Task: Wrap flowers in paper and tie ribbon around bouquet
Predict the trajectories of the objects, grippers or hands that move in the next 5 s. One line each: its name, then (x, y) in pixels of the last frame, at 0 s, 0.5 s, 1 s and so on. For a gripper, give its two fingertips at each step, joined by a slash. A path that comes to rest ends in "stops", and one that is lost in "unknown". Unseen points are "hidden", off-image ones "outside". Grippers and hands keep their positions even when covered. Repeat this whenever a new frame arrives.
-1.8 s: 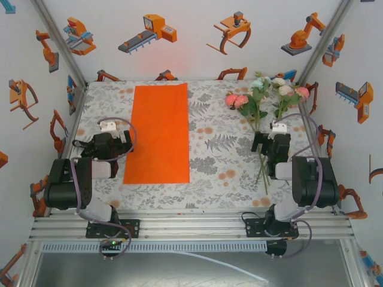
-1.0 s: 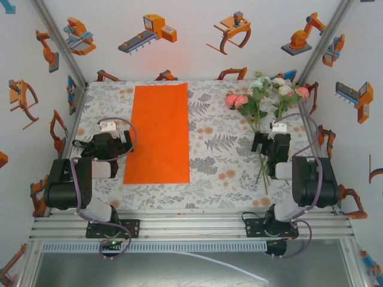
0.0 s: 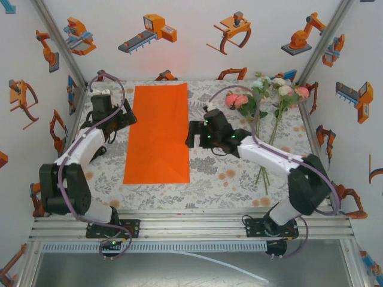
orange wrapping paper: (159, 135) (159, 135) (159, 135) (160, 135) (160, 134) (160, 134) (160, 134) (168, 137) (171, 138) (176, 137) (175, 138)
robot's left gripper: (112, 118)/(128, 111) (123, 131)/(133, 127) (125, 129)/(134, 126) (126, 129)/(133, 127) (127, 129)/(132, 128) (127, 127)/(133, 126) (131, 120)/(134, 120) (137, 111)/(137, 111) (138, 120)/(138, 120) (140, 132)/(140, 132) (137, 131)/(137, 131)
robot's right gripper: (190, 133)/(208, 134) (187, 145)/(198, 145) (188, 147)/(194, 147) (188, 146)/(192, 145) (188, 146)/(192, 146) (188, 145)/(192, 145) (188, 146)/(192, 145) (172, 150)/(185, 138) (150, 162)/(166, 152) (148, 162)/(165, 157) (157, 158)/(175, 146)

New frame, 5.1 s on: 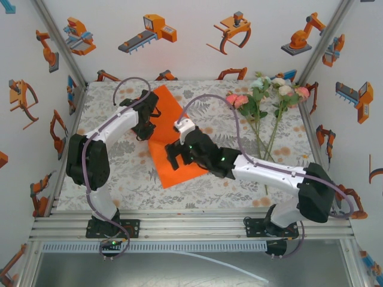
robot's left gripper: (138, 131)/(139, 131) (128, 135)/(134, 131) (123, 128)/(130, 124) (127, 125)/(132, 122) (129, 124)/(133, 122) (131, 123)/(134, 120) (134, 120)/(136, 117) (133, 114)/(133, 114) (134, 113)/(134, 113) (130, 111)/(130, 111) (118, 114)/(124, 108)
robot's right gripper: (168, 149)/(186, 138) (176, 157)/(192, 147) (176, 157)/(193, 147) (178, 158)/(194, 149) (180, 155)/(197, 147) (201, 146)/(217, 144) (199, 148)/(212, 147) (198, 143)/(214, 140) (151, 145)/(170, 138) (165, 136)/(167, 135) (179, 114)/(179, 114)

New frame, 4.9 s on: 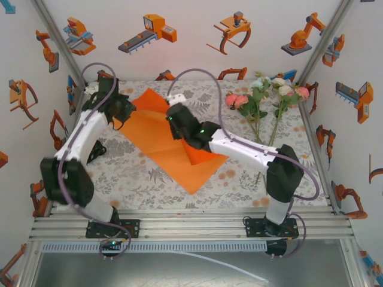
orange wrapping paper: (172, 140) (172, 139) (171, 137) (169, 151) (166, 170) (169, 165) (177, 146) (180, 144) stops
pale blue flower stem: (260, 123) (260, 123) (260, 123) (260, 123) (260, 123) (260, 123) (260, 123) (260, 123) (260, 123) (261, 120) (238, 107)
black ribbon: (89, 149) (89, 149) (89, 149) hidden (89, 149) hidden hidden (97, 144) stops
robot's left gripper: (119, 110)/(125, 104) (149, 131)/(154, 128) (141, 140)/(144, 138) (124, 118)/(129, 114) (130, 121)/(133, 119) (129, 150)/(129, 150) (145, 118)/(145, 118) (143, 116)/(147, 114) (167, 126)/(176, 127) (168, 136)/(181, 138) (156, 132)/(171, 133)
robot's right gripper: (174, 119)/(174, 119) (186, 106)/(186, 106) (213, 108)/(213, 108) (230, 149)/(230, 149) (224, 140)/(229, 141) (215, 141)/(215, 141) (226, 128)/(226, 128) (231, 117)/(235, 118) (266, 113)/(274, 116) (262, 118)/(263, 118) (271, 98)/(271, 98)

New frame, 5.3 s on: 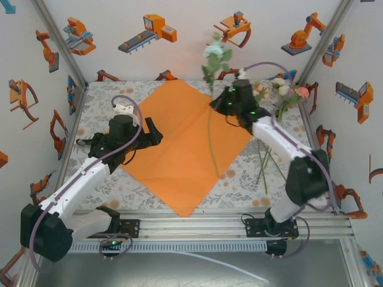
pale blue flower stem: (214, 96) (185, 105) (157, 115) (151, 117) stops
pale peach flower stem: (259, 130) (259, 130) (259, 130) (259, 131) (260, 131) (261, 134) (262, 136) (232, 119) (193, 96) (174, 96) (168, 113)
robot's left gripper: (139, 130)/(155, 127) (136, 136)/(152, 133) (141, 136)/(156, 133) (174, 140)/(187, 144) (169, 137)/(184, 141) (169, 137)/(184, 140) (169, 136)/(184, 140) (164, 135)/(180, 138) (125, 135)/(143, 129) (118, 141)/(136, 133) (136, 133)/(145, 128)
robot's right gripper: (218, 97)/(218, 97) (163, 100)/(163, 100) (172, 96)/(180, 99) (262, 103)/(269, 106) (256, 126)/(262, 128) (258, 132)/(263, 133) (260, 136)/(269, 138) (262, 140)/(262, 140) (196, 91)/(196, 91) (170, 117)/(170, 117) (170, 117)/(177, 118)

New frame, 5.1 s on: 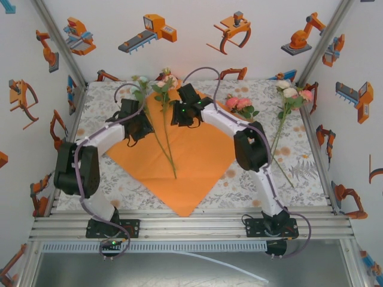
pale blue flower stem: (151, 117) (151, 117) (155, 118) (159, 120) (163, 122) stops
pale peach flower stem: (167, 116) (167, 116) (171, 118) (175, 119) (179, 121) stops
coral double-bloom flower stem: (257, 134) (257, 134) (257, 134) (257, 134) (257, 134) (257, 129) (203, 103) (180, 106) (171, 114) stops
robot's left gripper: (138, 128)/(147, 124) (147, 116)/(151, 114) (153, 117)/(153, 117) (160, 119)/(165, 119) (149, 111)/(161, 111) (128, 134)/(146, 133) (127, 133)/(149, 132) (129, 136)/(150, 134) (142, 136)/(161, 135) (181, 139)/(196, 150) (181, 135)/(196, 146)
robot's right gripper: (174, 116)/(181, 117) (214, 117)/(221, 119) (241, 121)/(249, 123) (249, 127)/(259, 130) (257, 126)/(267, 126) (259, 130)/(260, 130) (213, 96)/(213, 96) (171, 110)/(172, 110) (205, 92)/(213, 94) (288, 129)/(293, 132) (279, 129)/(283, 132)

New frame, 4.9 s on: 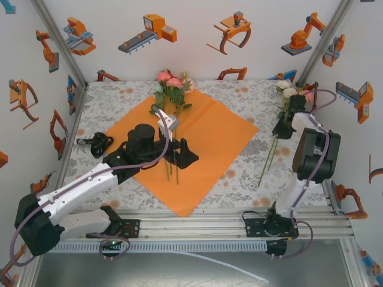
white flower stem: (279, 126) (276, 124) (265, 108) (255, 91) (256, 94) (257, 97) (252, 94) (247, 90) (248, 110) (250, 130) (250, 130)
single pink rose stem: (286, 124) (284, 122) (278, 107) (275, 93) (270, 100) (265, 106) (260, 102) (255, 96) (258, 109) (261, 122) (261, 122)
robot's left gripper: (181, 136)/(196, 147) (179, 133)/(196, 144) (165, 131)/(185, 137) (159, 129)/(179, 133) (156, 131)/(176, 133) (157, 131)/(177, 133) (155, 132)/(175, 133) (152, 132)/(172, 132) (150, 135)/(171, 134) (155, 136)/(175, 135) (155, 137)/(175, 137)
robot's right gripper: (279, 129)/(283, 132) (278, 131)/(281, 133) (274, 95)/(274, 95) (266, 95)/(266, 95) (266, 101)/(266, 101) (269, 92)/(269, 92) (264, 100)/(264, 100) (266, 83)/(266, 83) (262, 100)/(262, 100) (256, 102)/(265, 106) (251, 125)/(255, 127)

